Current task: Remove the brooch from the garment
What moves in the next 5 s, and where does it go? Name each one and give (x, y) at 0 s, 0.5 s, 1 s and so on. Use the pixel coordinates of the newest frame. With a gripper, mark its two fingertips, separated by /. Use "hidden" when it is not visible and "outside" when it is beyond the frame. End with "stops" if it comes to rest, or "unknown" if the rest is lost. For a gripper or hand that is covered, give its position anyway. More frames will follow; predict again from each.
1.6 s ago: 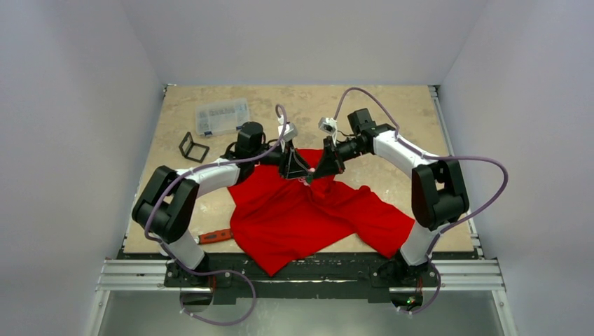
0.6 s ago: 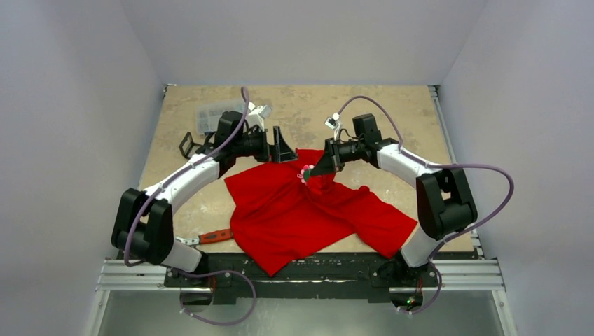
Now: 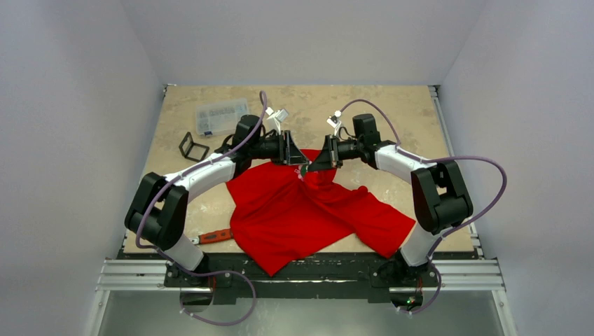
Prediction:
pink flower brooch: (303, 171) (303, 171) (303, 171) (303, 172) (304, 171) (305, 168) (309, 160) (311, 159) (313, 158) (316, 156) (318, 140)
robot's left gripper: (304, 161)/(309, 161) (306, 161)/(308, 161) (306, 163)/(309, 163) (307, 164)/(308, 165) (302, 164)/(307, 164) (297, 164)/(304, 163) (298, 170)/(304, 171) (309, 177)/(314, 178) (314, 175)/(315, 175) (314, 172)/(314, 172) (306, 182)/(308, 183)
robot's right gripper: (308, 169)/(308, 169) (309, 169)/(309, 169) (309, 170)/(309, 170) (309, 170)/(309, 170) (310, 169)/(310, 169) (310, 168)/(310, 168) (314, 160)/(314, 160) (314, 161)/(314, 161) (315, 161)/(315, 161) (320, 159)/(320, 159) (319, 137)/(319, 137)

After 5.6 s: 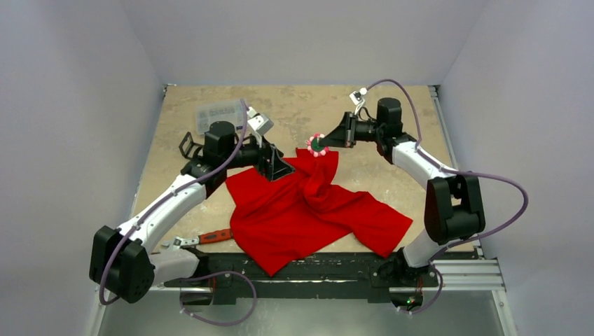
pink flower brooch: (317, 145) (321, 171) (321, 177) stops
robot's left gripper: (284, 155)/(295, 169) (284, 164)/(295, 184) (306, 166)/(316, 187) (314, 166)/(325, 181) (318, 170)/(324, 176) (320, 170)/(326, 176) (317, 172)/(324, 180) (319, 172)/(324, 177) stops
robot's right gripper: (320, 142)/(320, 142) (323, 167)/(323, 167) (324, 173)/(324, 173) stops

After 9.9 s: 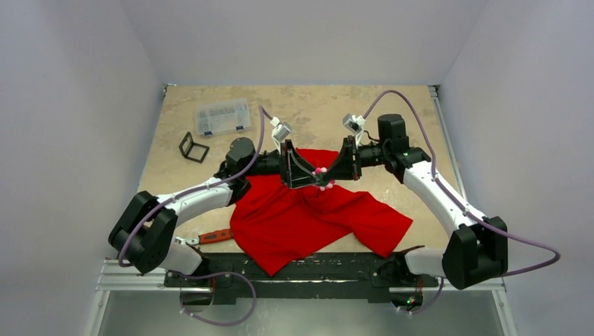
pink flower brooch: (322, 178) (321, 174) (321, 174) (321, 175) (320, 175) (318, 176) (314, 176) (295, 177) (280, 175) (262, 153) hidden
robot's left gripper: (318, 171)/(320, 179) (308, 169)/(310, 175) (312, 169)/(313, 174) (312, 169)/(314, 177) (312, 174)/(311, 186) (312, 175)/(312, 180) (311, 174)/(311, 175) (288, 178)/(288, 180) (276, 180)/(276, 181) (259, 152)/(259, 153) (217, 144)/(217, 145)
robot's right gripper: (323, 176)/(323, 175) (322, 171)/(321, 170) (321, 171)/(321, 170) (322, 172)/(322, 171) (320, 171)/(320, 171) (319, 173)/(318, 173) (319, 175)/(318, 168) (322, 165)/(324, 151) (325, 171)/(330, 156) stops

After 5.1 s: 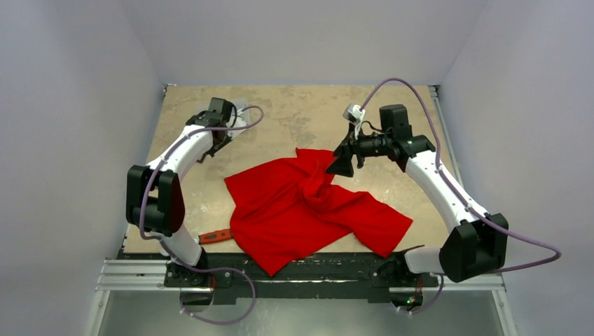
robot's left gripper: (204, 148)/(205, 149) (195, 147)/(196, 148) (195, 145)/(196, 146) (195, 146)/(196, 147) (192, 146)/(201, 157) (194, 141)/(212, 160) (249, 132)/(267, 148) (265, 165)/(281, 175) (259, 180)/(259, 181) (237, 184)/(237, 184) (232, 173)/(249, 184)
robot's right gripper: (326, 169)/(333, 154) (327, 172)/(334, 156) (328, 173)/(335, 157) (328, 173)/(335, 157) (328, 173)/(335, 157) (329, 174)/(337, 158) (349, 182)/(361, 173) (366, 203)/(379, 192) (379, 194)/(379, 194) (379, 203)/(389, 195) (360, 201)/(370, 189)

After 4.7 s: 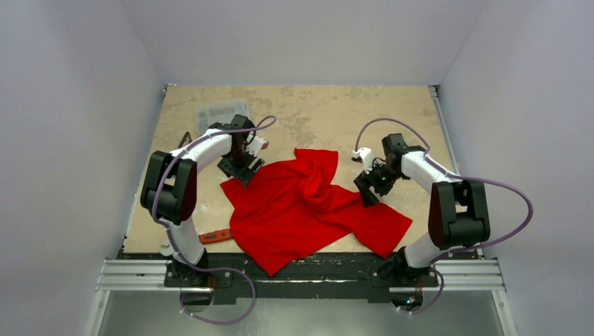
red garment: (305, 210) (306, 210) (308, 209) (314, 207) (317, 205) (319, 205) (319, 205) (319, 201) (319, 193) (320, 186) (321, 183)
robot's left gripper: (231, 177)/(246, 187) (235, 174)/(247, 184) (242, 167)/(256, 179) (245, 168)/(253, 176) (226, 179)/(234, 188) (232, 156)/(254, 171) (221, 153)/(245, 166) (218, 155)/(242, 167) (214, 156)/(239, 167) (210, 160)/(236, 170) (225, 158)/(249, 170)
robot's right gripper: (365, 205)/(376, 192) (362, 196)/(368, 189) (368, 191)/(368, 191) (393, 188)/(393, 188) (400, 188)/(409, 183) (341, 153)/(350, 146) (321, 159)/(329, 152) (321, 140)/(321, 140) (315, 100)/(315, 100) (312, 77)/(316, 72) (330, 81)/(342, 69)

